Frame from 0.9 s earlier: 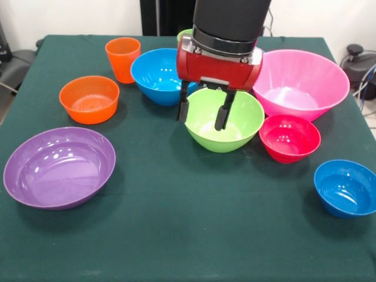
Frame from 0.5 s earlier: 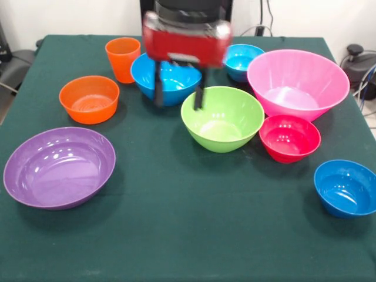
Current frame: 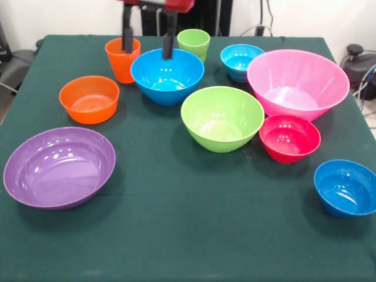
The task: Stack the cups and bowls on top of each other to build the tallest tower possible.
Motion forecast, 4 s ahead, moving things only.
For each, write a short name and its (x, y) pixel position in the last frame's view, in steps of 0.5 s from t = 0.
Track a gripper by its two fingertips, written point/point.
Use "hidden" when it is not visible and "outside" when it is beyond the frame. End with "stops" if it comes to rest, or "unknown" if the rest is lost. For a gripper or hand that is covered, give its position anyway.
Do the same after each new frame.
gripper: (165, 58)/(137, 53) (233, 50)/(207, 45) (258, 53)/(231, 50) (267, 55)/(240, 52) (293, 38)/(268, 36) (276, 29)/(252, 27) (273, 29)/(249, 27) (274, 27)/(250, 25) (271, 47)/(248, 45)

